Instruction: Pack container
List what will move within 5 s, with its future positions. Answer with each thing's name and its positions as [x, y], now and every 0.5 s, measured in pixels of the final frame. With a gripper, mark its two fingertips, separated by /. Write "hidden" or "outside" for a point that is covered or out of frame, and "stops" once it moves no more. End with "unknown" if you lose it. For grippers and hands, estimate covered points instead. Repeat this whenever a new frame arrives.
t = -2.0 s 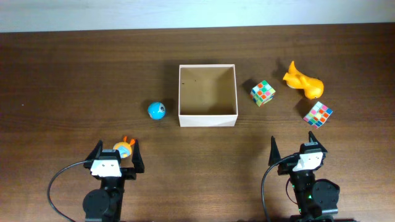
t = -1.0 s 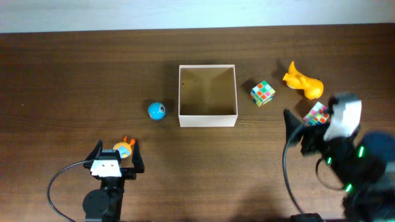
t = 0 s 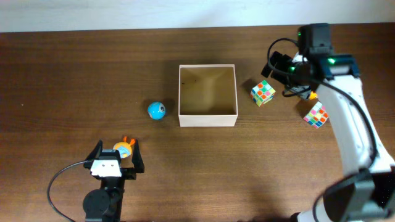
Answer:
robot's right gripper: [264, 71]/[290, 88] [257, 80]/[276, 100] [254, 80]/[271, 100] [254, 87]/[268, 104] [254, 89]/[267, 100] [254, 91]/[267, 98] [255, 89]/[270, 92] [258, 86]/[276, 86] [257, 87]/[275, 88] [254, 89]/[274, 90] [256, 96]/[270, 97]

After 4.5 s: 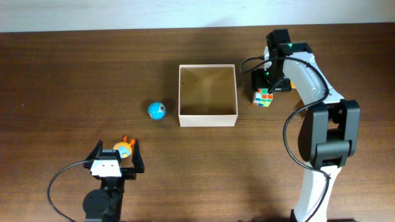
multicolored puzzle cube: [263, 95] [264, 95] [265, 93] [261, 79] [236, 67] [214, 69] [202, 76] [195, 81] stops
robot's right gripper: [254, 89]/[274, 90] [256, 96]/[270, 97] [257, 97]/[270, 98] [255, 76]/[269, 77] [231, 65]/[242, 67] [183, 74]/[194, 71] [184, 73]/[198, 71] [186, 81]/[199, 79] [184, 78]/[199, 78] [183, 79]/[201, 78] [200, 79]/[207, 79]

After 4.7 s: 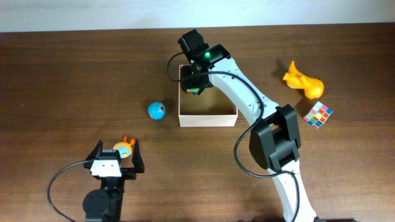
robot's right gripper: [189, 82]/[201, 82] [204, 77]/[210, 76] [205, 82]/[211, 82] [203, 82]/[209, 82] [200, 82]/[205, 81] [197, 83]/[202, 83] [198, 81]/[204, 81] [215, 58]/[228, 57] [280, 54]/[302, 64] [288, 68]/[313, 77] [305, 93]/[330, 105]

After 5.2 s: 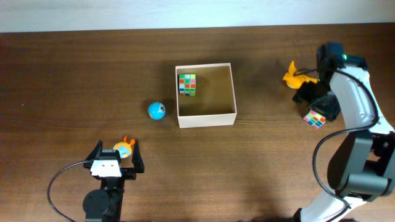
multicolored puzzle cube: [318, 115] [317, 115] [317, 116] [316, 116] [315, 116] [314, 116] [306, 116] [294, 113] [276, 99] [239, 82] [214, 79]
robot's right gripper: [300, 106]/[323, 119] [308, 105]/[328, 121] [312, 100]/[330, 118] [307, 109]/[326, 129] [310, 104]/[326, 121] [313, 107]/[323, 118] [307, 108]/[316, 119] [291, 105]/[300, 115] [273, 91]/[279, 99] [234, 74]/[243, 77] [201, 80]/[216, 80]

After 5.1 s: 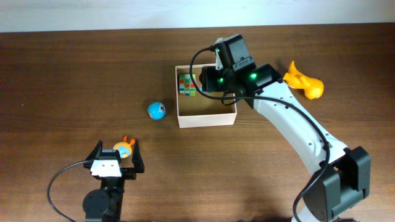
multicolored puzzle cube: [210, 80] [207, 80] [205, 81] [205, 81] [204, 83] stops
robot's right gripper: [202, 77]/[217, 77] [200, 79]/[214, 80] [197, 77]/[210, 78] [197, 76]/[211, 77] [197, 73]/[214, 74] [202, 74]/[213, 75] [210, 75]/[214, 75] [214, 79]/[219, 79] [215, 81]/[220, 81] [217, 78]/[222, 78] [213, 77]/[217, 77]

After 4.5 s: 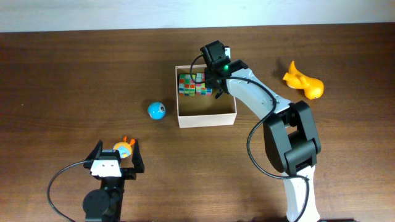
multicolored puzzle cube: [204, 84] [202, 85] [200, 85] [199, 86] [199, 86] [199, 86] [199, 86] [199, 86] [197, 85] stops
open white cardboard box: [206, 95] [206, 96] [206, 97] [206, 97] [206, 97] [206, 97] [206, 97] [205, 97] [200, 97] stops
robot's right gripper: [217, 78]/[222, 78] [213, 77]/[217, 77] [209, 79]/[221, 78] [211, 62]/[225, 61] [256, 60]/[269, 63] [253, 90]/[265, 92] [241, 94]/[252, 96] [243, 101]/[253, 103] [230, 105]/[239, 106] [238, 93]/[251, 96] [283, 73]/[306, 84]

